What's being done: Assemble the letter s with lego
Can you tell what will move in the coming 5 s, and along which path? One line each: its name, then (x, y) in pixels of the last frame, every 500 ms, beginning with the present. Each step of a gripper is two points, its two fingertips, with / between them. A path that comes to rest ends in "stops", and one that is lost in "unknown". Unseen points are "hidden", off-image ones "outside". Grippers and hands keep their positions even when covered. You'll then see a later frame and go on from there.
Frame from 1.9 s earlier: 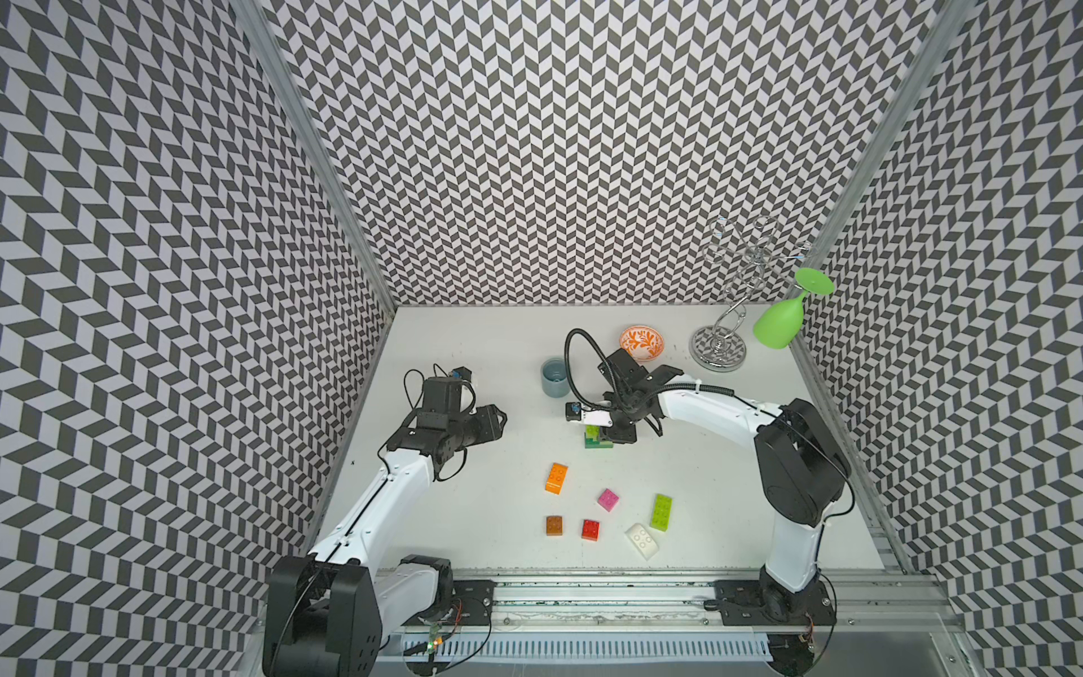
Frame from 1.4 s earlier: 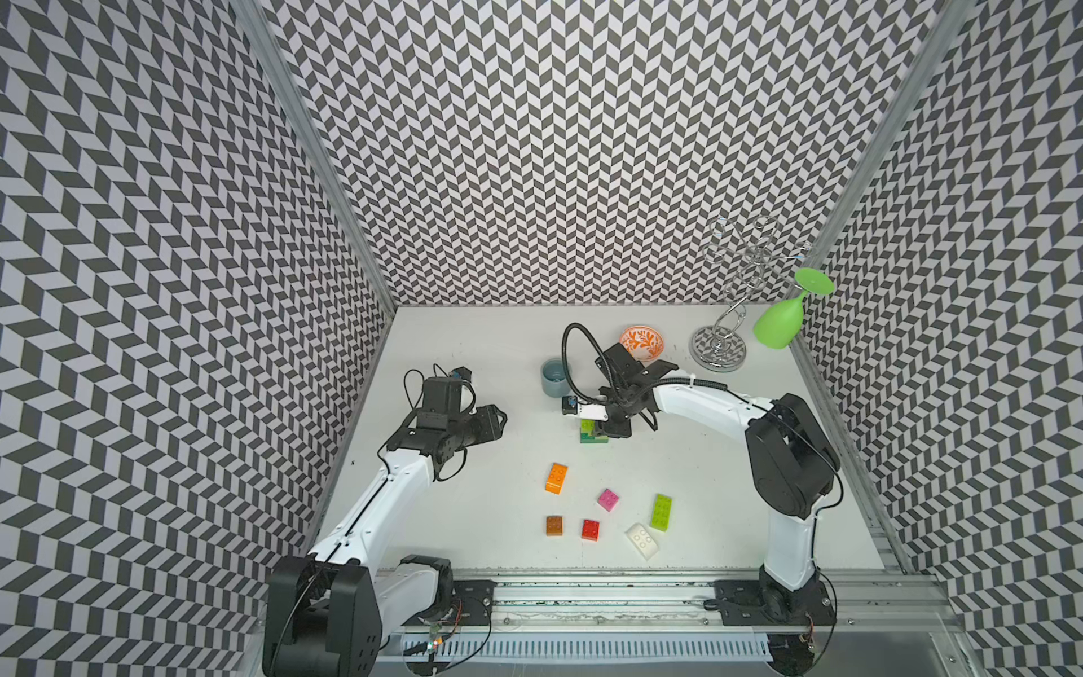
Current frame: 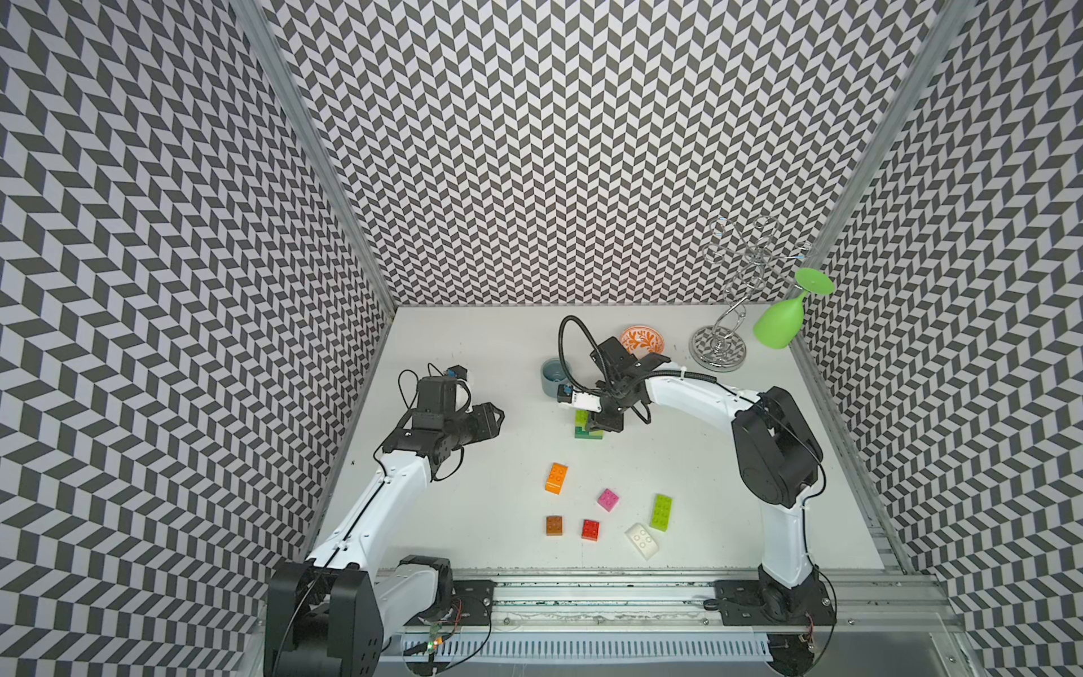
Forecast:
robot's right gripper: (589, 429)/(589, 418) (590, 432)/(591, 418) (593, 432)/(595, 411) (618, 362)/(653, 334) (645, 391)/(680, 389) (635, 494)/(658, 489) (634, 541)/(660, 530) (638, 552)/(662, 541) stops

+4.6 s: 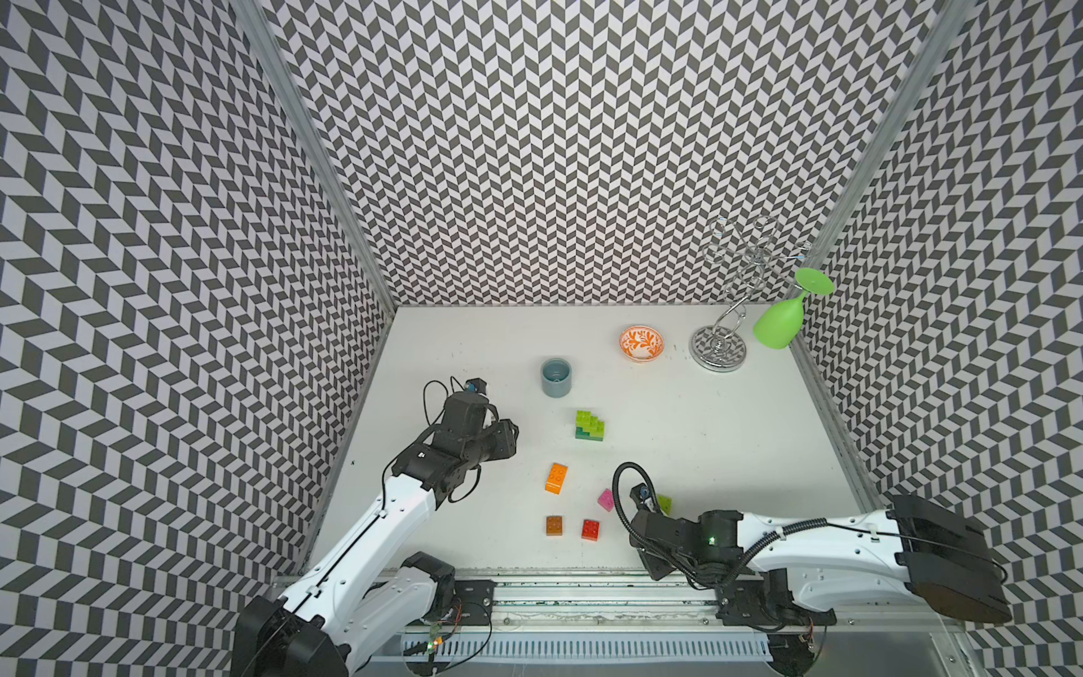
white lego brick: hidden hidden (609, 477) (609, 418) (611, 396) (601, 399) (590, 404) stops
robot's left gripper: (496, 433)/(517, 430) (496, 433)/(517, 430) (493, 429)/(514, 425) (505, 424)/(521, 418) (520, 416)/(531, 409) (543, 423)/(554, 416) (555, 427)/(566, 419) (561, 427)/(573, 419) (567, 428)/(579, 419) stops
robot's right gripper: (641, 552)/(654, 544) (636, 542)/(647, 534) (609, 496)/(620, 485) (613, 430)/(624, 419) (619, 402)/(627, 390) (612, 409)/(616, 396) (596, 410)/(598, 397) (596, 415)/(597, 402) stops

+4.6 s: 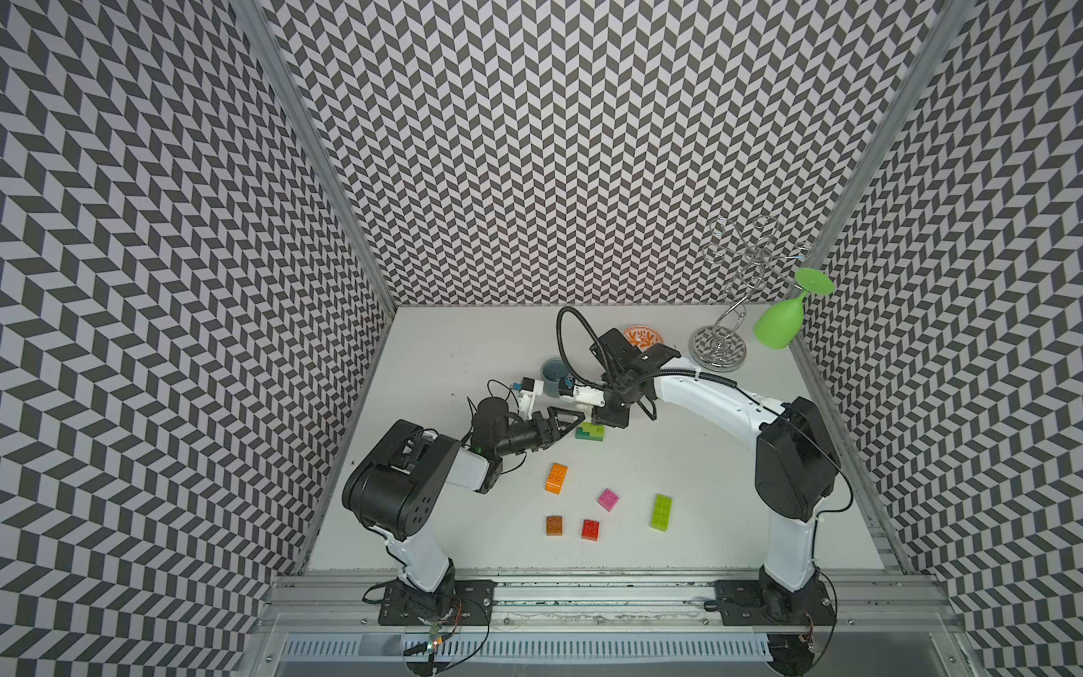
white lego brick: (585, 410) (585, 410) (584, 408) (584, 408) (586, 407) (588, 419) (590, 451) (591, 467) stops
robot's left gripper: (574, 426)/(585, 418) (576, 425)/(587, 416) (578, 425)/(589, 417) (578, 425)/(589, 418) (578, 425)/(589, 418) (576, 425)/(587, 417) (543, 427)/(558, 419) (531, 430)/(548, 421) stops
robot's right gripper: (595, 421)/(596, 409) (596, 423)/(597, 411) (595, 421)/(596, 409) (595, 419)/(597, 407) (596, 419)/(598, 407) (600, 414)/(602, 402) (605, 472)/(608, 459) (593, 480)/(598, 468) (601, 483)/(608, 464) (602, 480)/(611, 461) (607, 484)/(616, 466)

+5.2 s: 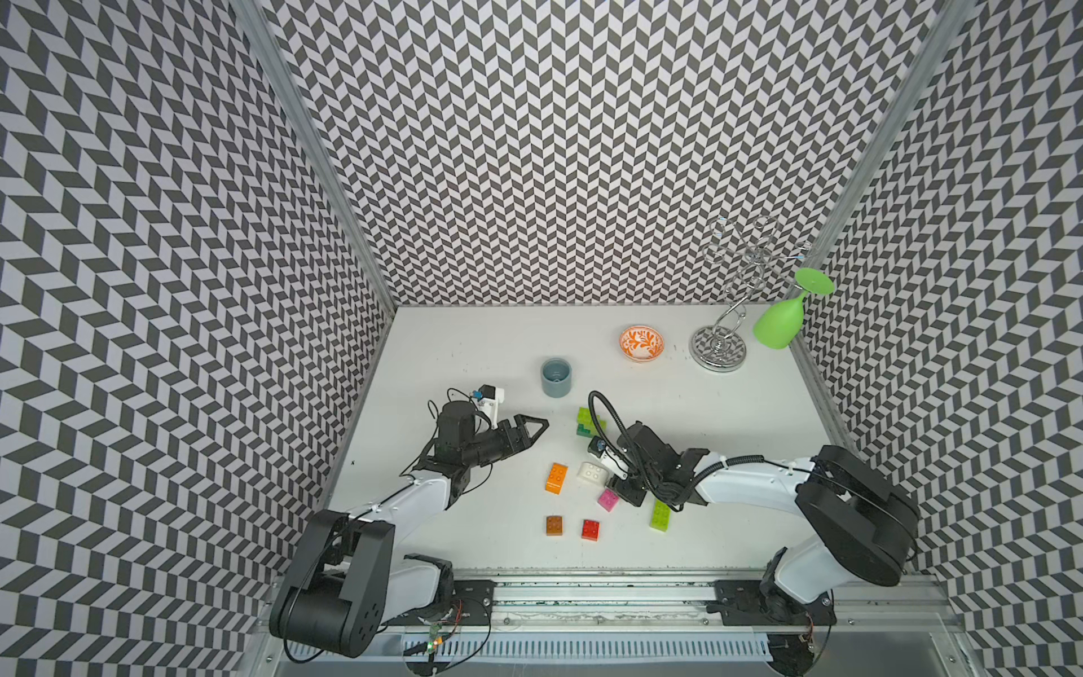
white lego brick: (594, 474) (592, 477) (592, 474) (592, 471) (594, 442) (596, 406) stops
robot's left gripper: (530, 434)/(548, 424) (530, 434)/(548, 424) (530, 434)/(548, 424) (530, 433)/(548, 424) (555, 428)/(570, 420) (572, 418)/(583, 412) (576, 418)/(586, 411) (578, 420)/(588, 412) stops
robot's right gripper: (607, 486)/(616, 468) (602, 497)/(609, 476) (597, 492)/(604, 471) (599, 485)/(603, 473) (604, 433)/(610, 421) (602, 417)/(606, 406) stops

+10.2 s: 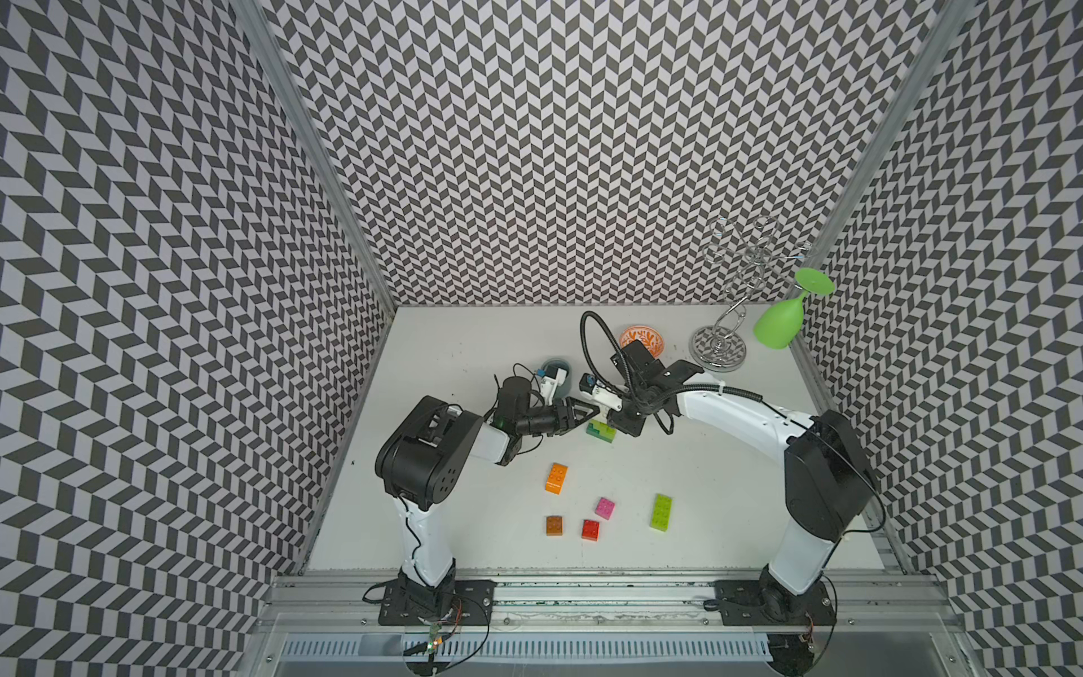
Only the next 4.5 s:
robot's right gripper: (611, 422)/(615, 412) (612, 423)/(616, 412) (612, 423)/(616, 412) (612, 423)/(617, 413) (612, 425)/(618, 410) (611, 424)/(620, 404) (612, 424)/(622, 403) (626, 399)/(641, 387) (631, 404)/(646, 402) (605, 414)/(625, 396)

